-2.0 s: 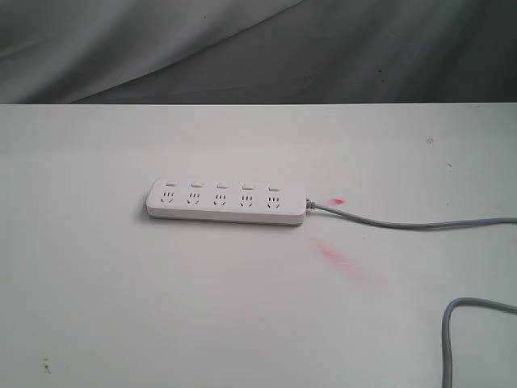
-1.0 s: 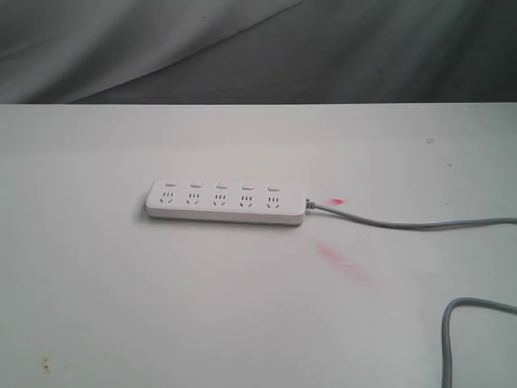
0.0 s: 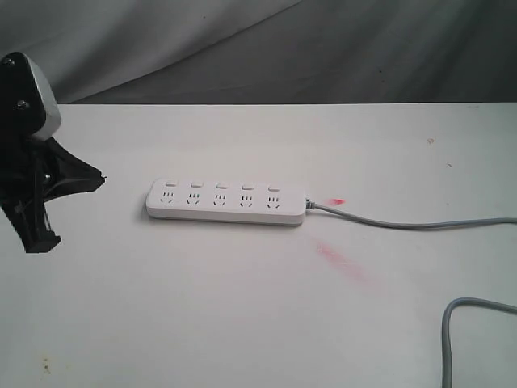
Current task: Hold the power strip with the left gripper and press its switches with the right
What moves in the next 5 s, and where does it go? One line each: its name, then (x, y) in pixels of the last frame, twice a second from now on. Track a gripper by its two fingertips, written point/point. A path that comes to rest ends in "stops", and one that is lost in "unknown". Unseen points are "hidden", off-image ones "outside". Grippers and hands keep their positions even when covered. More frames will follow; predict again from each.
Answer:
robot's left gripper: (100, 179)/(101, 182) (119, 169)/(129, 224) (153, 144)/(156, 194) (163, 167)/(157, 210) (155, 175)/(154, 216) (164, 187)/(161, 228) stops

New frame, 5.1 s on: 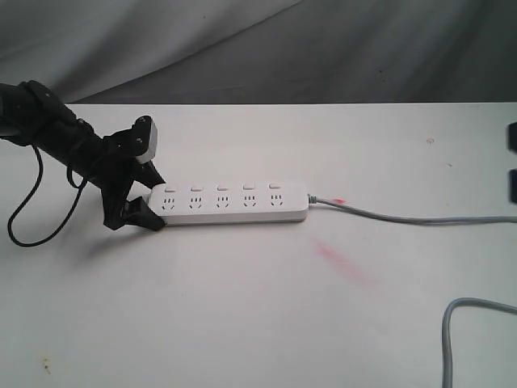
robot's right gripper: (505, 140)/(505, 140) (336, 119)/(336, 119) (233, 148)/(233, 148) (204, 168)/(204, 168) (171, 162)/(172, 161) (167, 169)/(176, 155) (166, 181)/(173, 165) (169, 182)/(176, 167) stops

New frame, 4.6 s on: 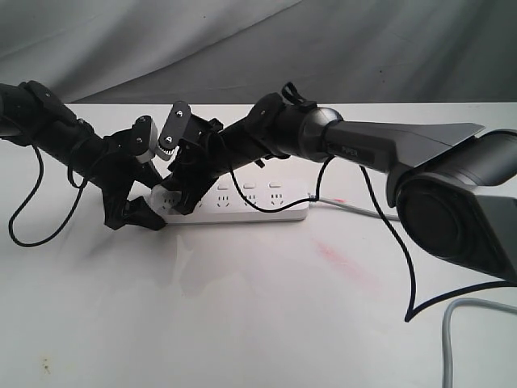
robot's right gripper: (167, 185)/(173, 169) (168, 187)/(175, 172) (171, 191)/(178, 175) (168, 179)/(174, 163) (183, 171)/(188, 155) (188, 180)/(193, 164) (192, 183)/(196, 167) (193, 187)/(198, 171) (195, 188)/(199, 173) (194, 186)/(199, 170) (206, 171)/(210, 155)

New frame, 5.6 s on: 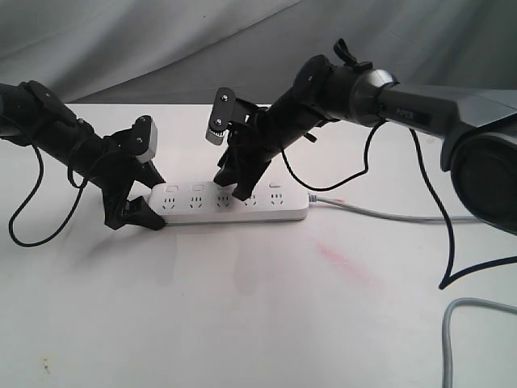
robot's right gripper: (217, 180)/(220, 164) (218, 179)/(223, 164) (218, 177)/(222, 162) (219, 180)/(224, 164) (220, 182)/(224, 167) (222, 187)/(228, 172) (224, 173)/(229, 158) (240, 177)/(245, 163) (243, 174)/(248, 160) (244, 178)/(249, 163) (247, 182)/(253, 168)

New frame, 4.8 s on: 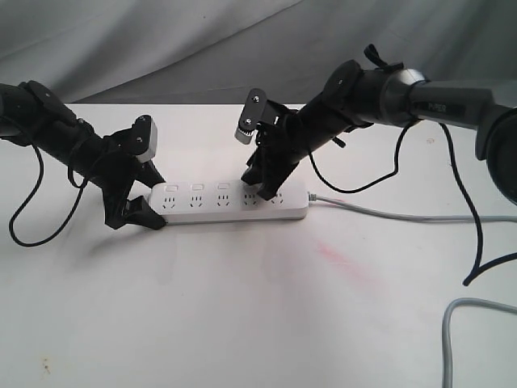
robot's right gripper: (245, 179)/(250, 164) (249, 182)/(254, 167) (243, 183)/(249, 168) (242, 184)/(249, 170) (247, 189)/(254, 176) (259, 162)/(265, 147) (268, 175)/(275, 160) (269, 181)/(275, 166) (277, 179)/(284, 165) (275, 181)/(281, 168) (276, 188)/(283, 175)

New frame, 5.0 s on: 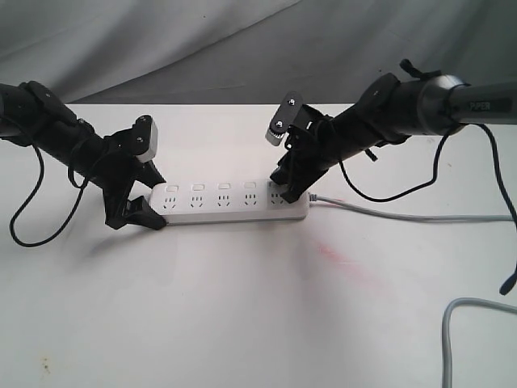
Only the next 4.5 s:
robot's right gripper: (276, 188)/(283, 175) (276, 182)/(283, 168) (277, 156)/(277, 155) (357, 128)/(357, 128) (515, 128)/(515, 128) outside outside outside outside outside

